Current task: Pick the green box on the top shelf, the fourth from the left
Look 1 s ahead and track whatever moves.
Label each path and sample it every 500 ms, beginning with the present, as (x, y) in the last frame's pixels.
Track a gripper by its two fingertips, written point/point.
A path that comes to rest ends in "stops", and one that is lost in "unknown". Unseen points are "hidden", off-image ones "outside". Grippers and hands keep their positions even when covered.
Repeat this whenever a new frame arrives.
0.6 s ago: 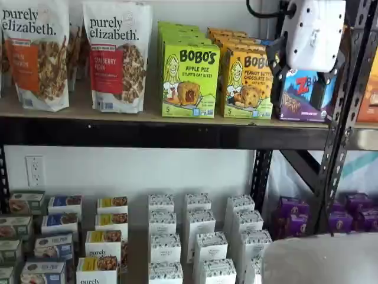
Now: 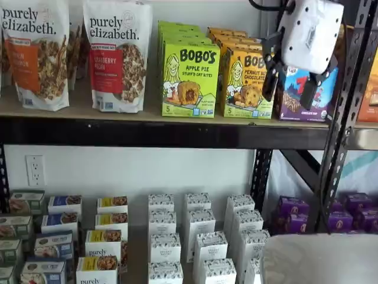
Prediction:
white robot gripper with black fingers: (267, 99)/(306, 108) (255, 96)/(291, 102) (240, 86)/(275, 91)

